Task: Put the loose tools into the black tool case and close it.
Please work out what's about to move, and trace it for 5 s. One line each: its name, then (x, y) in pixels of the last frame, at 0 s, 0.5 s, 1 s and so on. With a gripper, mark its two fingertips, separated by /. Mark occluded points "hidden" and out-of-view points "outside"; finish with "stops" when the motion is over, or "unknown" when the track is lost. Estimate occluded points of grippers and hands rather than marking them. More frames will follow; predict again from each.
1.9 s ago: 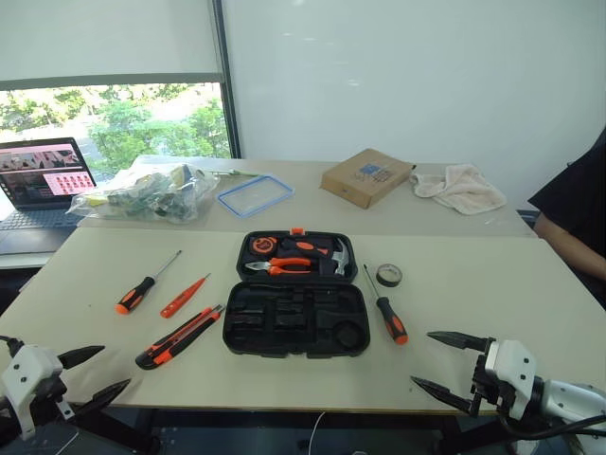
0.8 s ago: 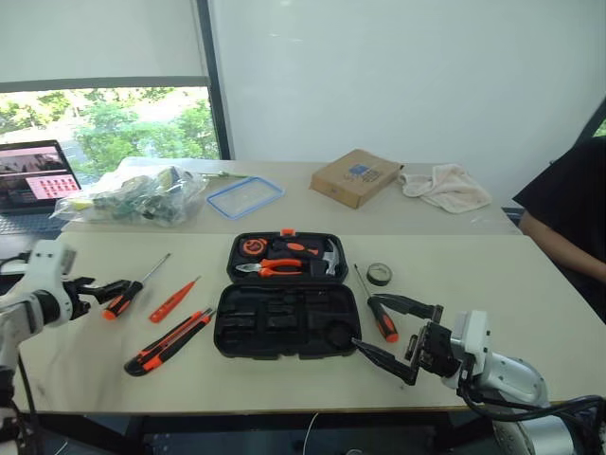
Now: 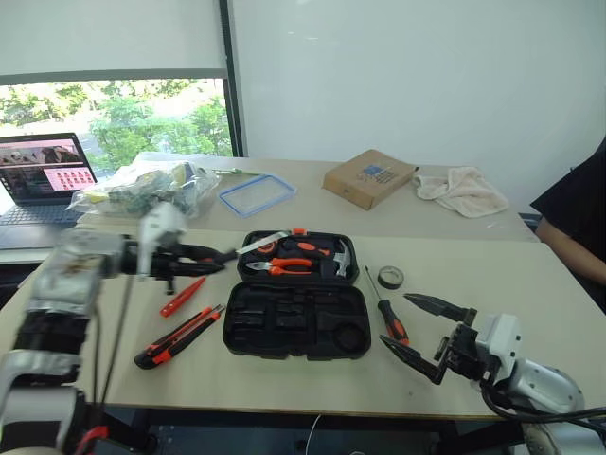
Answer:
black tool case: (297, 297) (293, 297) (295, 295) (298, 294) (298, 294) (295, 294) (296, 294) (295, 294) (290, 294) (288, 295) (285, 295)
black and orange screwdriver: (220, 257) (272, 293) (275, 292) (279, 291) (281, 293) (279, 291) (279, 292) (278, 292) (272, 293) stops
black and orange screwdriver: (389, 312) (383, 311) (387, 311) (390, 312) (390, 312) (386, 311) (387, 311) (382, 308) (348, 287) (316, 290) (312, 301)
orange and black utility knife: (179, 337) (174, 339) (176, 338) (179, 336) (180, 336) (178, 337) (179, 338) (178, 339) (172, 342) (171, 342) (167, 344)
left gripper: (223, 254)/(225, 267) (262, 289)/(259, 299) (272, 287)/(271, 294) (281, 284)/(283, 290) (285, 284)/(287, 290) (270, 278)/(269, 296) (184, 294)/(197, 332) (187, 305)/(201, 345) (192, 302)/(205, 342) stops
right gripper: (403, 295)/(380, 335) (413, 298)/(386, 337) (408, 302)/(381, 341) (403, 306)/(376, 345) (402, 306)/(374, 344) (440, 316)/(408, 347) (465, 344)/(430, 360) (398, 306)/(374, 318) (358, 283)/(343, 299) (322, 283)/(317, 299) (316, 294)/(317, 307)

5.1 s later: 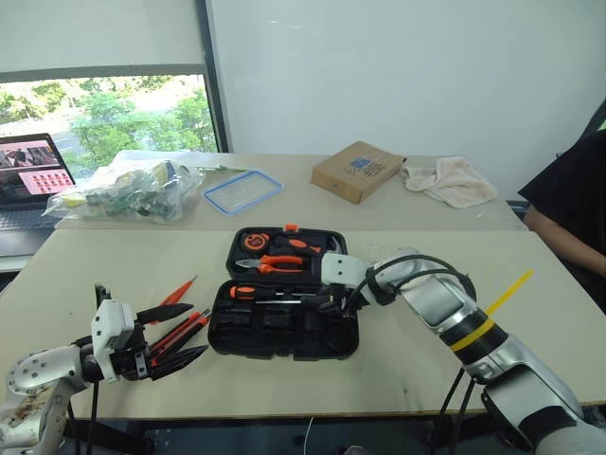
orange voltage tester pen: (171, 300) (170, 301) (169, 302) (167, 304) (175, 301) (175, 299) (172, 298) (199, 300) (231, 305) (262, 309) (263, 308)
orange and black utility knife: (167, 344) (165, 344) (163, 345) (162, 346) (169, 344) (172, 342) (171, 343) (172, 342) (175, 340) stops
left gripper: (194, 305)/(208, 346) (190, 306)/(206, 346) (187, 308)/(203, 346) (167, 315)/(187, 350) (79, 346)/(112, 366) (98, 324)/(125, 337) (158, 300)/(168, 308) (199, 295)/(204, 303) (230, 299)/(232, 309) (261, 303)/(259, 315) (262, 307)/(266, 321)
right gripper: (315, 296)/(317, 309) (309, 297)/(310, 308) (302, 299)/(301, 306) (305, 298)/(302, 310) (347, 287)/(338, 326) (364, 282)/(351, 326) (361, 273)/(344, 314) (364, 273)/(345, 314) (369, 275)/(350, 317) stops

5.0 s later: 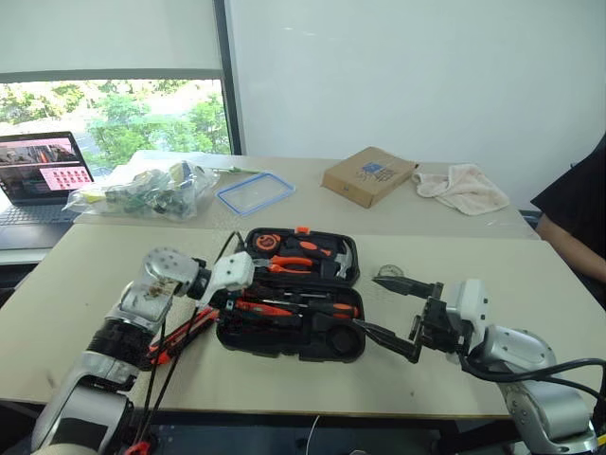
orange and black utility knife: (178, 337) (178, 337) (184, 335) (179, 337) (177, 338) (175, 340) (180, 337) (171, 342) (169, 340) (254, 312) (276, 324)
left gripper: (262, 307)/(266, 321) (262, 303)/(262, 310) (265, 305)/(265, 312) (275, 303)/(275, 308) (272, 304)/(272, 309) (188, 300)/(201, 322) (114, 320)/(142, 340) (169, 315)/(185, 340) (171, 324)/(187, 338) (259, 301)/(261, 328) (277, 312)/(275, 335)
right gripper: (371, 279)/(352, 320) (366, 284)/(347, 326) (366, 289)/(348, 332) (365, 291)/(348, 334) (365, 291)/(348, 333) (371, 289)/(354, 330) (368, 287)/(352, 331) (358, 284)/(343, 330) (359, 284)/(343, 329) (371, 293)/(358, 337) (385, 299)/(369, 343)

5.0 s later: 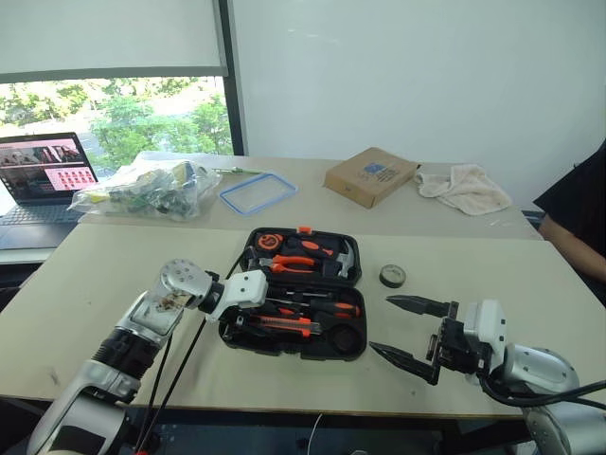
orange and black utility knife: (276, 324) (276, 329) (279, 339) (279, 339) (279, 340) stops
roll of black tape: (392, 276) (390, 275) (391, 275) (392, 276) (390, 276) (388, 277) (388, 277) (390, 276) (392, 275) (352, 322) (348, 333)
left gripper: (277, 312)/(275, 335) (276, 316)/(275, 340) (289, 331)/(287, 344) (275, 324)/(275, 331) (270, 318)/(270, 327) (264, 309)/(265, 324) (232, 299)/(241, 325) (224, 290)/(237, 322) (226, 289)/(241, 324) (240, 300)/(248, 339) (227, 314)/(233, 355)
right gripper: (385, 299)/(369, 343) (381, 295)/(364, 340) (378, 296)/(361, 339) (378, 299)/(360, 342) (391, 303)/(372, 345) (414, 310)/(392, 349) (440, 317)/(417, 352) (403, 273)/(385, 301) (389, 267)/(381, 284) (351, 321)/(341, 343) (343, 329)/(341, 351)

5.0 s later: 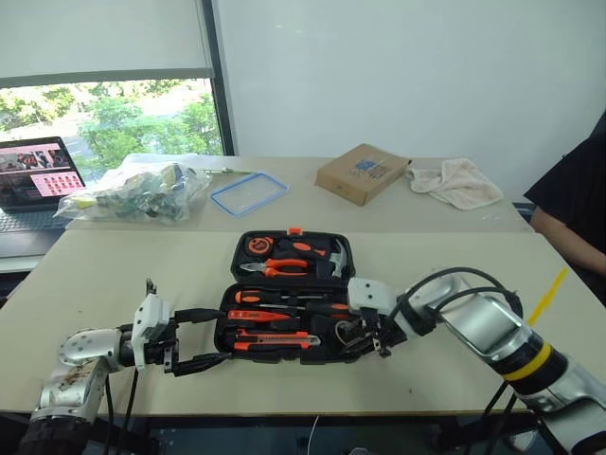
black tool case: (291, 300) (293, 300) (292, 301) (297, 306) (297, 320) (298, 320) (297, 321) (293, 319) (294, 279) (292, 322) (300, 338)
black and orange screwdriver: (273, 297) (274, 298) (274, 299) (277, 306) (277, 318) (278, 317) (276, 318) (273, 316) (273, 291) (272, 314) hidden
black and orange screwdriver: (315, 309) (318, 310) (317, 311) (322, 315) (322, 329) (323, 328) (321, 329) (319, 327) (316, 304) (315, 322) hidden
orange voltage tester pen: (260, 316) (263, 317) (261, 318) (265, 327) (264, 340) (266, 339) (264, 341) (261, 339) (261, 311) (261, 332) hidden
orange and black utility knife: (275, 341) (276, 342) (276, 344) (283, 352) (281, 368) (282, 367) (281, 369) (278, 366) (276, 337) (276, 358) hidden
roll of black tape: (348, 333) (346, 341) (346, 341) (354, 346) (356, 362) (357, 362) (355, 363) (352, 358) (346, 336) (348, 351) hidden
left gripper: (227, 314)/(233, 355) (213, 293)/(223, 323) (222, 273)/(228, 280) (234, 293)/(234, 299) (219, 308)/(223, 312) (198, 275)/(219, 286) (229, 281)/(236, 286) (225, 281)/(230, 285) (225, 255)/(228, 260) (211, 295)/(214, 303) (197, 307)/(207, 331)
right gripper: (343, 329)/(341, 351) (353, 314)/(356, 349) (372, 280)/(366, 291) (355, 289)/(354, 295) (371, 300)/(367, 307) (368, 269)/(350, 284) (350, 273)/(345, 280) (350, 273)/(345, 279) (362, 253)/(360, 260) (372, 284)/(365, 295) (388, 311)/(383, 339)

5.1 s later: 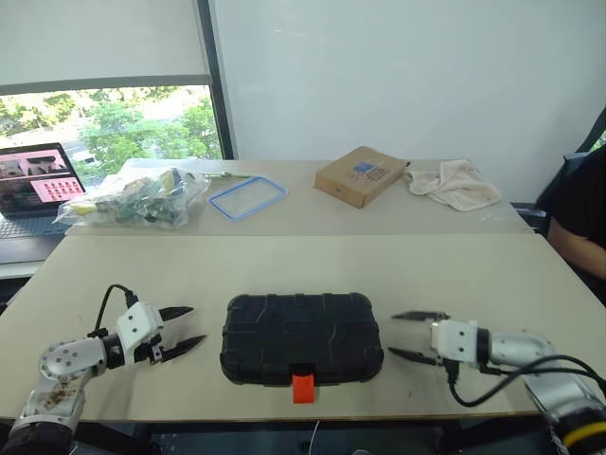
black tool case: (302, 340) (304, 338) (306, 326) (309, 313) (305, 310) (304, 310) (303, 311) (303, 311) (303, 311) (297, 310) (295, 309)
left gripper: (194, 308)/(206, 336) (227, 299)/(229, 309) (233, 292)/(233, 298) (234, 277)/(235, 280) (281, 274)/(283, 278) (298, 281)/(300, 285) (300, 282)/(302, 285) (300, 282)/(302, 285) (299, 282)/(301, 285) (295, 281)/(297, 284) (294, 281)/(296, 284)
right gripper: (391, 317)/(387, 348) (363, 371)/(360, 380) (360, 363)/(357, 367) (375, 340)/(372, 343) (362, 346)/(359, 349) (353, 337)/(350, 341) (348, 331)/(347, 336) (360, 349)/(357, 354) (343, 330)/(341, 335) (335, 329)/(333, 333) (330, 328)/(329, 333)

